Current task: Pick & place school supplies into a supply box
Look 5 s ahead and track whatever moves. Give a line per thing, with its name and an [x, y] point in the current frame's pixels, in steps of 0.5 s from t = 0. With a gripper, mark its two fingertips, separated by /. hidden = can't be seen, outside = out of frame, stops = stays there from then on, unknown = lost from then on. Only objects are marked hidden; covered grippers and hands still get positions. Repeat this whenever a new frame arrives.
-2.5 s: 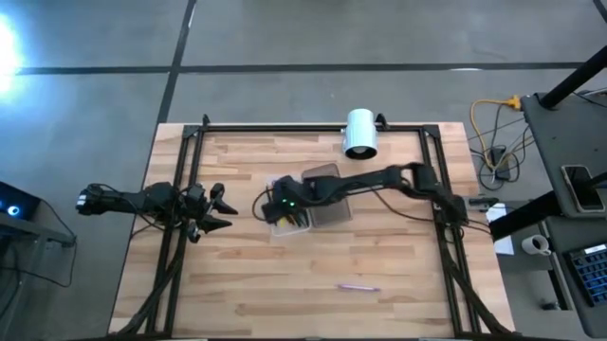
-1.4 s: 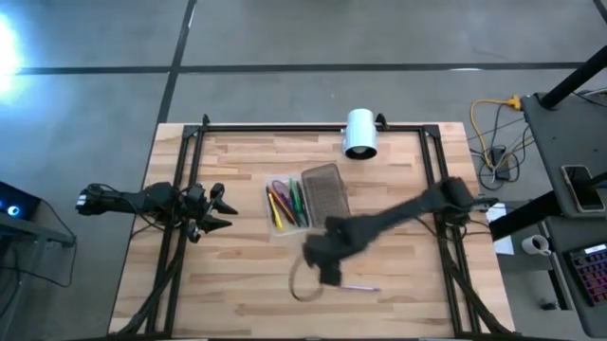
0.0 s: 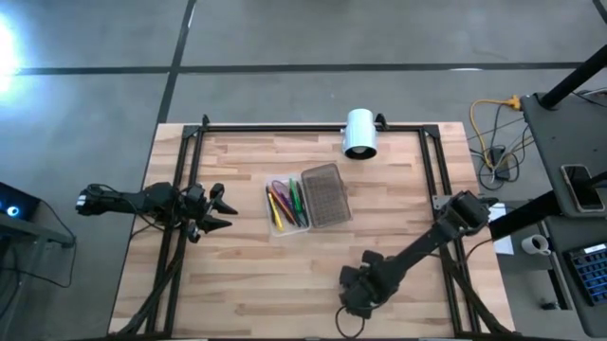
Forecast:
light purple pen: [358, 288] hidden hidden hidden hidden [281, 207] stops
robot's left gripper: [236, 214]/[231, 223] [236, 214]/[231, 223] [236, 214]/[231, 223] [236, 214]/[231, 223] [237, 215]/[233, 224] [242, 214]/[239, 223] [233, 202]/[227, 209] [246, 201]/[244, 207] [249, 219]/[251, 224] [253, 221]/[255, 224] [260, 221]/[262, 225]
robot's right gripper: [359, 286]/[361, 280] [342, 273]/[342, 272] [293, 216]/[294, 216] [281, 206]/[283, 205] [274, 200]/[283, 193] [312, 213]/[319, 204] [356, 224]/[367, 220] [369, 222]/[379, 224] [371, 207]/[379, 211] [357, 200]/[364, 203] [341, 199]/[346, 200]

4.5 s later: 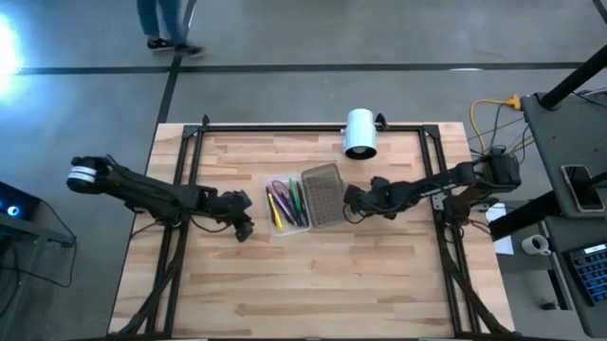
plastic supply box with gray lid: [307, 199] [302, 199] [291, 195] [293, 194] [295, 194] [296, 193] [294, 194] [285, 191] [278, 193] stops
robot's left gripper: [253, 221]/[255, 224] [260, 221]/[262, 225] [261, 221]/[264, 224] [267, 217]/[269, 220] [264, 220]/[266, 224] [264, 220]/[266, 223] [264, 220]/[266, 224] [262, 222]/[264, 225] [264, 217]/[266, 221] [253, 221]/[255, 224] [256, 210]/[259, 212]
robot's right gripper: [357, 200]/[364, 203] [341, 199]/[346, 200] [325, 186]/[329, 186] [294, 189]/[298, 189] [348, 178]/[353, 177] [354, 192]/[358, 194] [336, 190]/[341, 191] [315, 179]/[319, 180] [296, 193]/[300, 193] [280, 194]/[283, 193] [274, 209]/[278, 209]

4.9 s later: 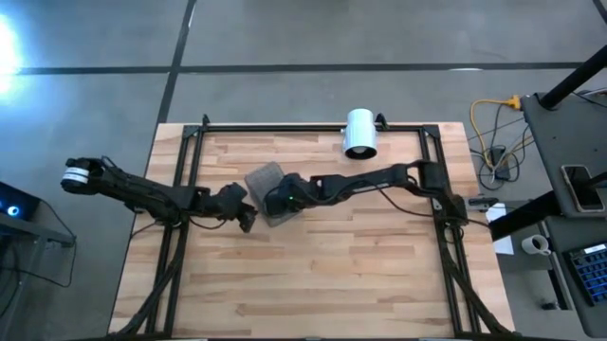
robot's left gripper: [257, 210]/[259, 212] [252, 207]/[254, 208] [250, 203]/[252, 203] [258, 203]/[261, 203] [256, 198]/[258, 199] [258, 201]/[260, 201] [258, 202]/[261, 203] [257, 201]/[259, 202] [253, 190]/[253, 191] [233, 188]/[231, 192] [229, 193]/[227, 197]
robot's right gripper: [275, 207]/[279, 206] [275, 208]/[279, 208] [275, 209]/[278, 209] [275, 213]/[278, 213] [275, 213]/[279, 212] [276, 213]/[279, 212] [276, 214]/[279, 213] [276, 201]/[279, 200] [288, 171]/[291, 168] [331, 192]/[331, 188] [349, 198]/[349, 195]

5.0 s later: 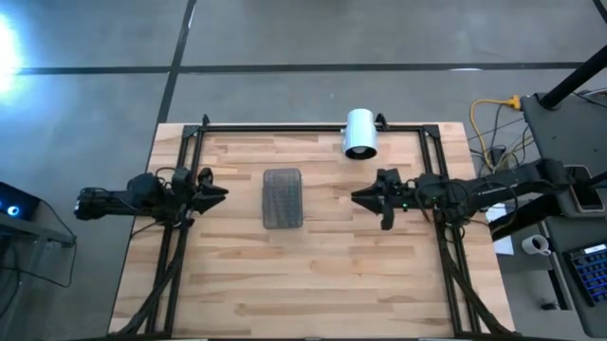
robot's left gripper: [229, 193]/[227, 197] [229, 190]/[228, 194] [229, 188]/[228, 192] [231, 190]/[230, 194] [236, 195]/[236, 199] [239, 199]/[238, 203] [242, 202]/[242, 206] [246, 206]/[246, 210] [248, 210]/[248, 213] stops
robot's right gripper: [349, 198]/[349, 195] [369, 186]/[369, 183] [380, 186]/[379, 184] [382, 190]/[381, 187] [383, 192]/[382, 189] [401, 185]/[400, 182] [402, 192]/[400, 189] stops

